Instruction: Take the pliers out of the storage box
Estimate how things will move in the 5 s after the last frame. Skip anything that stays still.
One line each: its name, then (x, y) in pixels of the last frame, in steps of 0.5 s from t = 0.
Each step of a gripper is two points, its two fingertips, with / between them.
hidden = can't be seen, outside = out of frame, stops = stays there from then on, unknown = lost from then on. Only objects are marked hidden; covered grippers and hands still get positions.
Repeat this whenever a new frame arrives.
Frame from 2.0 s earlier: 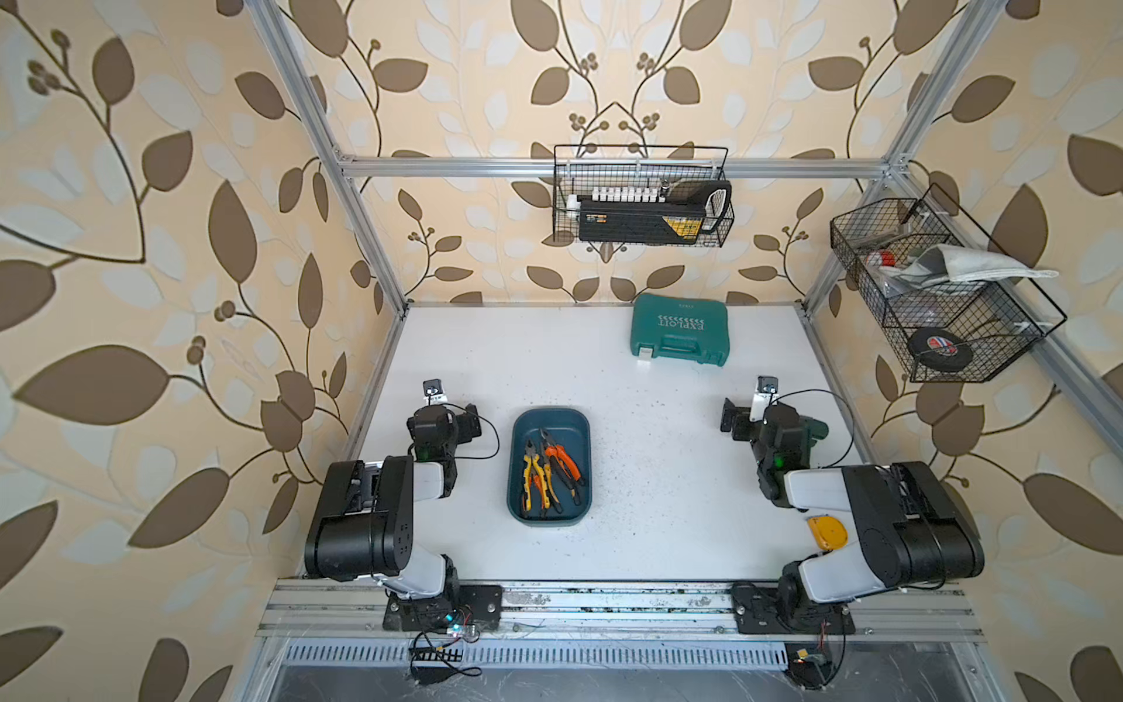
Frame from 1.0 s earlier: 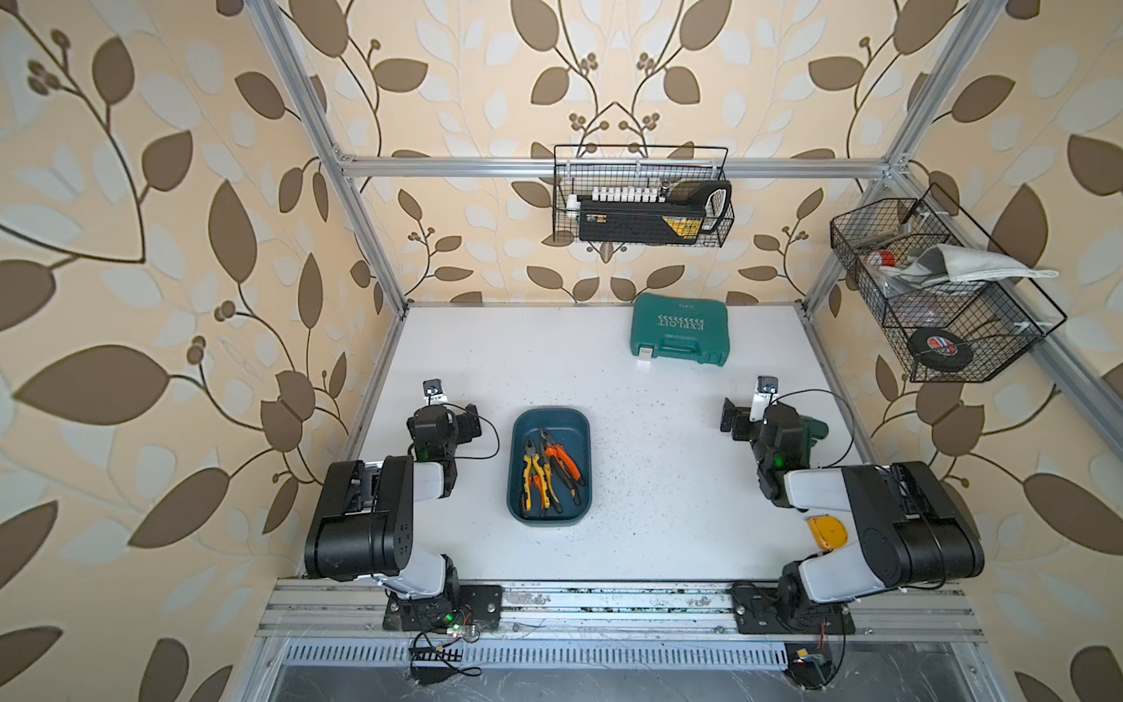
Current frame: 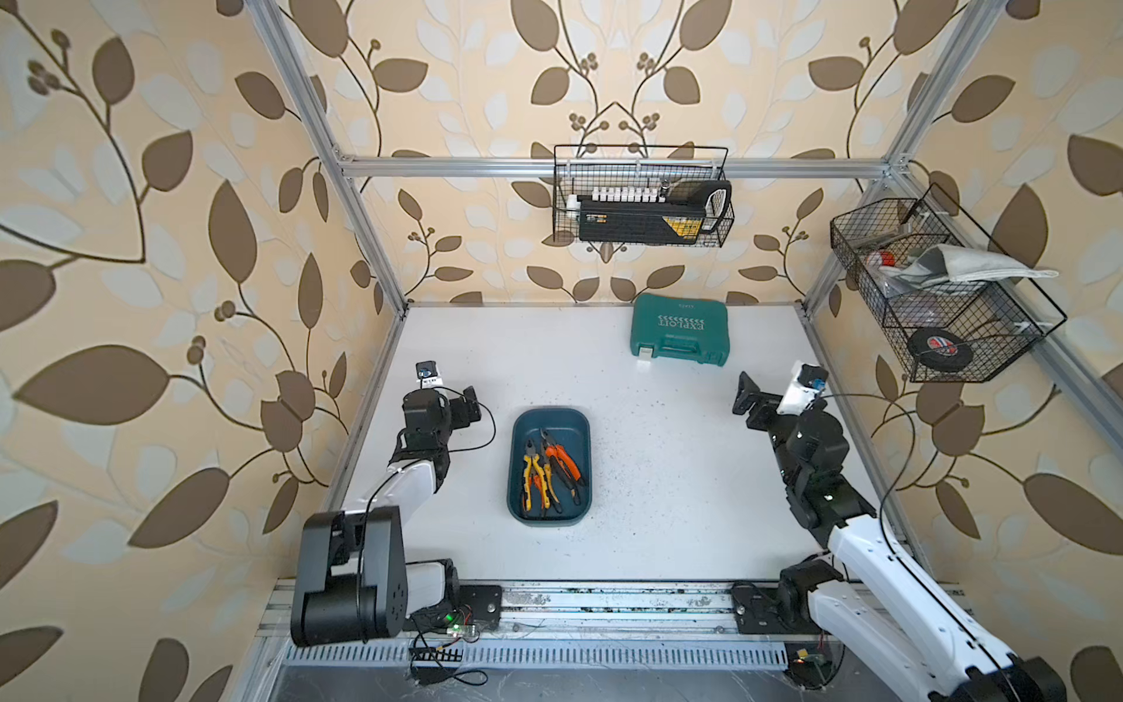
yellow-handled combination pliers: (535, 477) (535, 477) (535, 477) (535, 477) (535, 477) (535, 477) (536, 478) (536, 479) (537, 479) (542, 475) (563, 461)
robot's left gripper: (430, 398)/(471, 391) (402, 430)/(440, 398) (401, 486)/(431, 444) (477, 471)/(509, 445) (509, 481)/(540, 467) (516, 480)/(542, 467) (523, 484)/(541, 476) (523, 494)/(536, 489) (527, 494)/(532, 492) (533, 487)/(538, 486) (557, 468)/(562, 468)
robot's right gripper: (742, 375)/(791, 383) (749, 421)/(789, 449) (716, 409)/(757, 430) (685, 413)/(724, 421) (685, 417)/(725, 425) (685, 420)/(723, 428) (683, 420)/(721, 427) (684, 420)/(721, 428) (684, 422)/(721, 429) (677, 421)/(713, 428) (644, 430)/(665, 439)

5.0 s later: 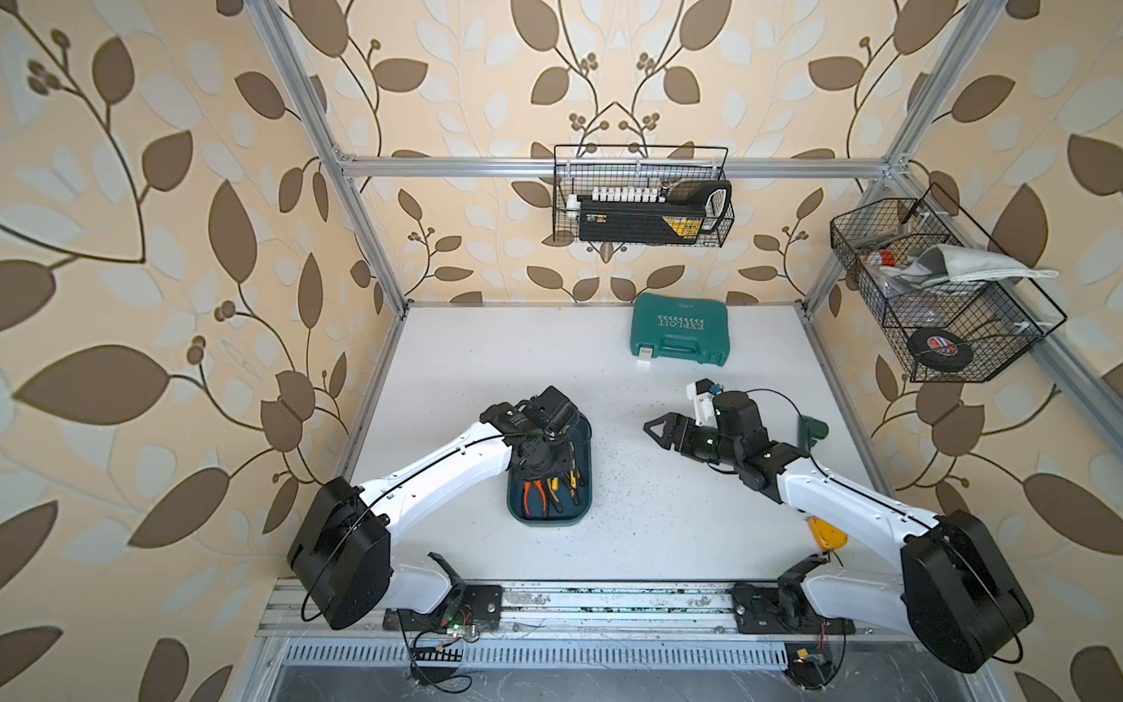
yellow-handled combination pliers: (560, 462) (604, 456) (614, 460) (612, 458) (617, 458) (634, 457) stops
robot's left gripper: (555, 469)/(560, 468) (596, 467)/(601, 467) (607, 470)/(612, 470) (606, 470)/(612, 470) (588, 464)/(621, 462) (514, 426)/(553, 407) (506, 432)/(542, 411) (501, 438)/(537, 418) (501, 438)/(537, 417) (500, 437)/(538, 418) (534, 447)/(569, 435)
robot's right gripper: (645, 427)/(668, 436) (635, 444)/(646, 452) (621, 441)/(631, 449) (610, 434)/(613, 437) (612, 436)/(616, 439) (633, 439)/(638, 440) (625, 441)/(630, 443) (621, 440)/(627, 441) (621, 429)/(636, 431) (637, 429)/(655, 430) (679, 421)/(705, 423)

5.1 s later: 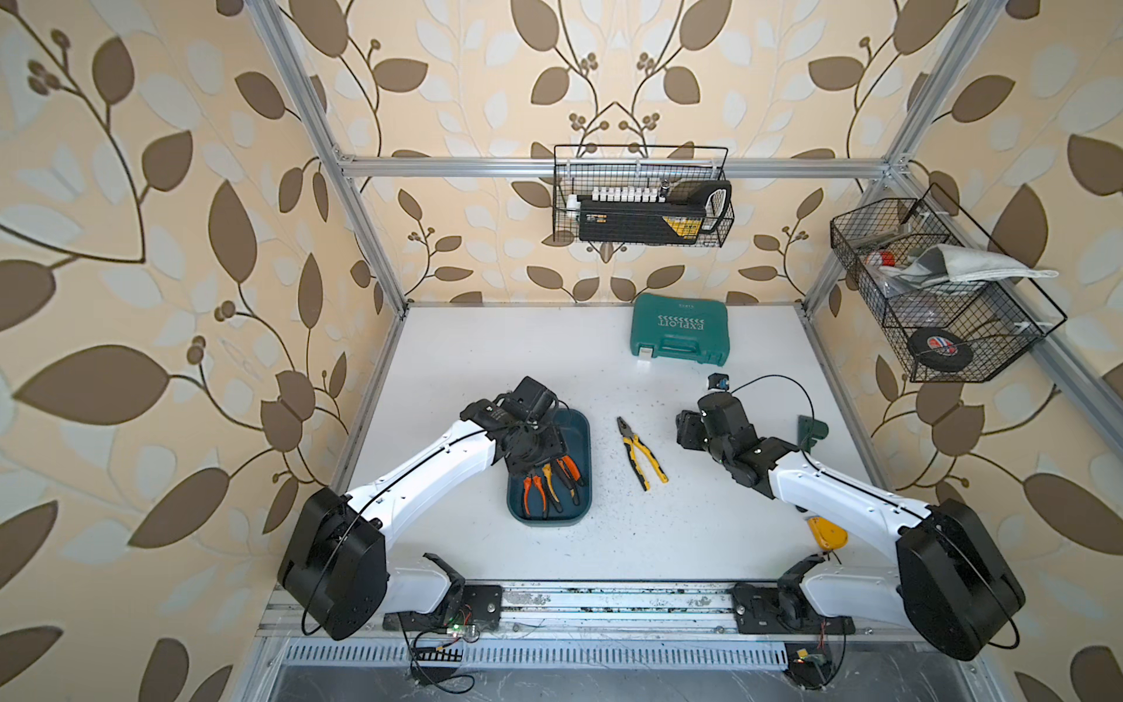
red-orange and gray combination pliers: (560, 463) (560, 464) (561, 467) (559, 462) (561, 448) (572, 441) (588, 451) (597, 451) (597, 449) (607, 455) (669, 427)
robot's left gripper: (535, 465)/(564, 450) (549, 470)/(564, 460) (553, 470)/(561, 465) (549, 469)/(555, 466) (549, 456)/(555, 454) (565, 450)/(571, 448) (583, 462)/(589, 462) (589, 462)/(595, 462) (588, 461)/(593, 461) (580, 457)/(607, 455) (576, 449)/(604, 446)
robot's right gripper: (678, 419)/(703, 422) (672, 423)/(697, 427) (670, 422)/(695, 426) (670, 427)/(695, 431) (664, 424)/(687, 427) (625, 424)/(637, 430) (607, 442)/(619, 449) (598, 444)/(609, 449) (595, 442)/(600, 444) (606, 448)/(612, 450) (688, 418)/(694, 421)

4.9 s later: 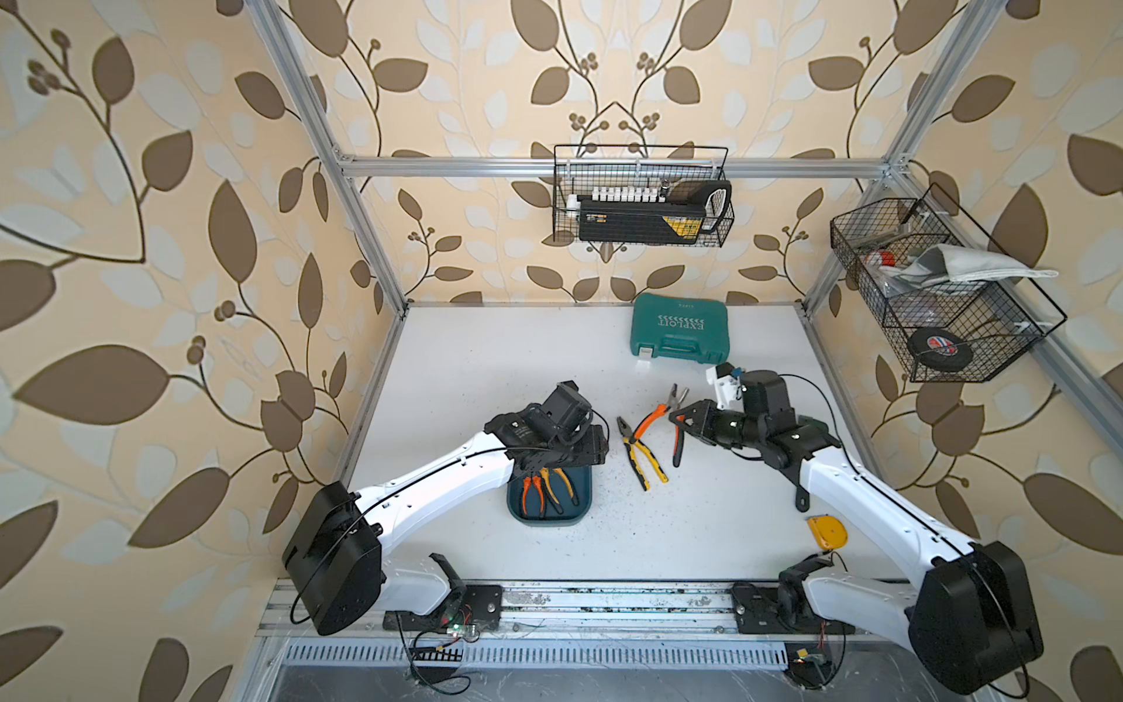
red-orange and gray combination pliers: (663, 423) (685, 440) (686, 441) (676, 434) (670, 426) stops
robot's left gripper: (579, 451)/(607, 448) (575, 448)/(603, 445) (573, 454)/(601, 450) (573, 456)/(599, 452) (570, 461)/(596, 457) (567, 462)/(594, 458) (563, 462)/(589, 459) (545, 461)/(573, 456) (518, 471)/(548, 459) (533, 478)/(554, 470) (549, 467)/(568, 460)
robot's right gripper: (671, 417)/(676, 420) (698, 437)/(704, 440) (691, 434)/(697, 437) (677, 429)/(682, 433) (667, 417)/(672, 420) (663, 415)/(673, 420) (660, 413)/(678, 420) (668, 418)/(689, 424) (656, 443)/(679, 440) (663, 431)/(687, 429) (664, 430)/(688, 428)

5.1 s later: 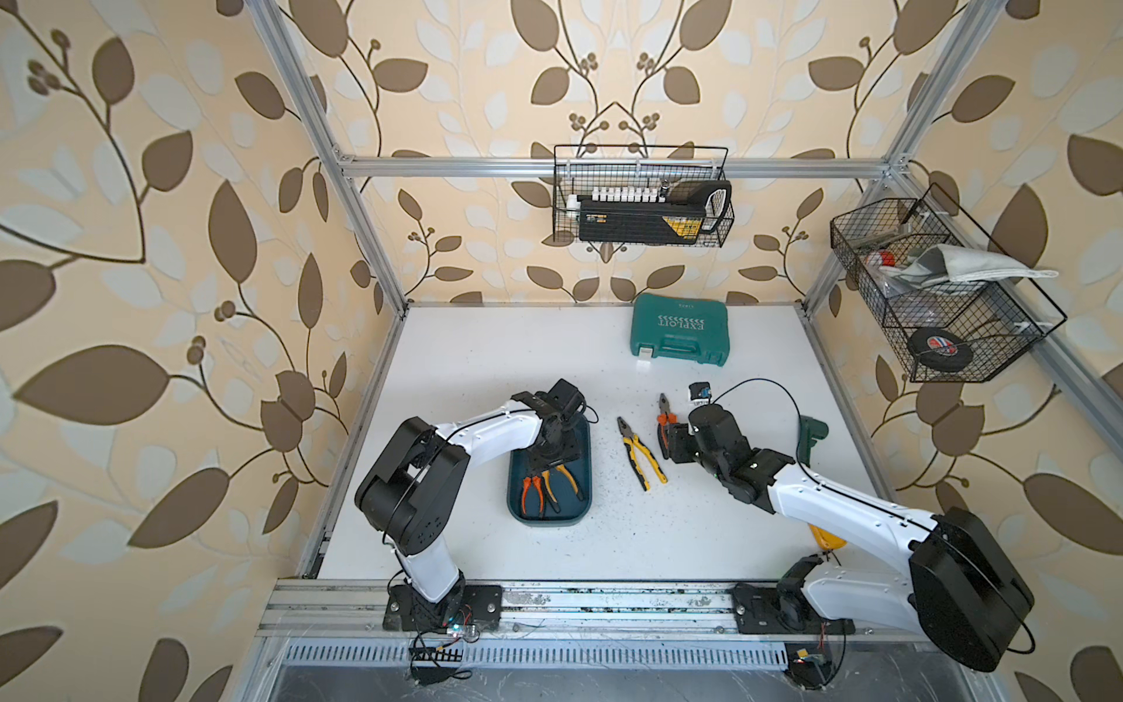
amber and black pliers: (558, 476) (563, 467) (562, 468) (561, 466) (561, 465) (560, 461) (568, 458) (585, 460) (597, 463) stops
robot's left gripper: (553, 465)/(571, 458) (563, 456)/(579, 450) (552, 449)/(575, 446) (542, 468)/(559, 468) (546, 473)/(560, 472) (550, 470)/(555, 470) (545, 446)/(551, 445) (574, 465)/(579, 465) (586, 464)/(592, 463) (585, 464)/(590, 464) (575, 464)/(592, 462)
robot's right gripper: (665, 429)/(688, 427) (663, 429)/(687, 427) (662, 429)/(686, 427) (662, 429)/(686, 427) (662, 431)/(686, 429) (661, 432)/(685, 430) (658, 426)/(680, 424) (618, 448)/(634, 451) (602, 461)/(617, 463) (593, 463)/(599, 464) (596, 465)/(600, 466)

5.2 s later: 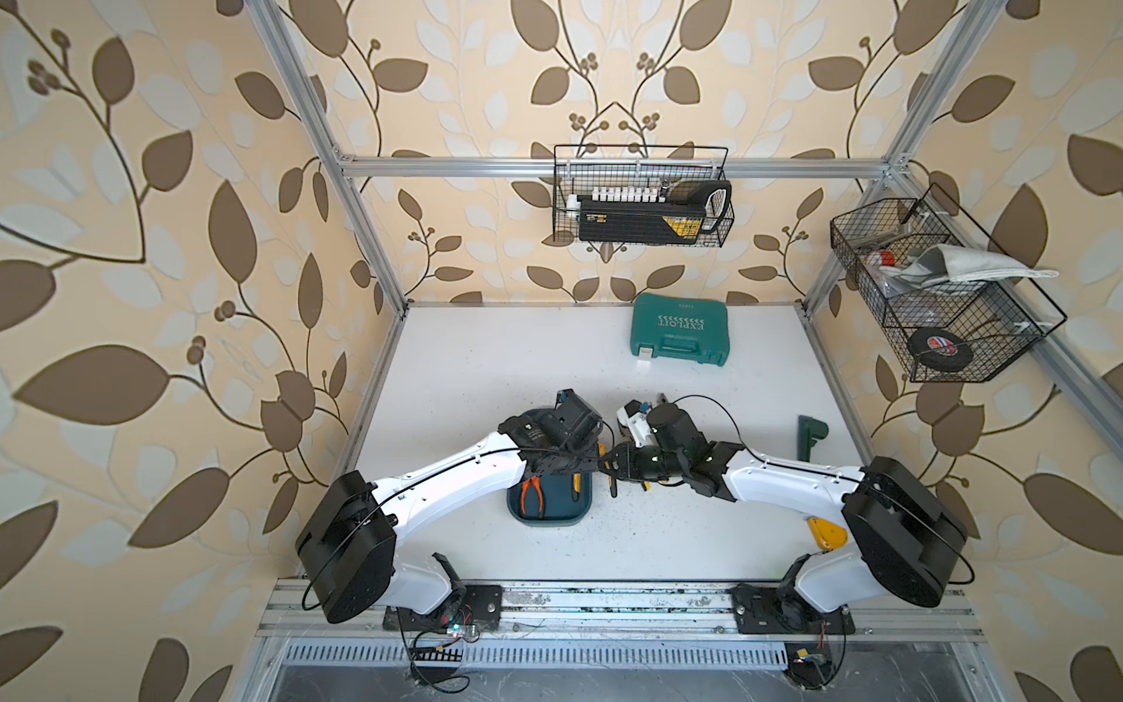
amber and black pliers: (597, 458) (621, 435) (631, 405) (610, 383) stops
robot's left gripper: (577, 459)/(597, 457) (551, 439)/(569, 433) (544, 451)/(560, 444) (539, 454)/(557, 447) (538, 458)/(555, 452) (537, 459)/(554, 453) (537, 460)/(554, 454) (537, 460)/(553, 453) (532, 464)/(551, 457) (525, 479)/(549, 471) (533, 487)/(555, 481)
robot's right gripper: (597, 466)/(602, 467) (628, 443)/(634, 444) (636, 411)/(641, 413) (613, 384)/(618, 386) (609, 382)/(614, 384) (609, 383)/(614, 385) (611, 384)/(616, 386) (608, 382)/(619, 386) (626, 387)/(640, 391) (657, 437)/(676, 437) (652, 422)/(670, 422)

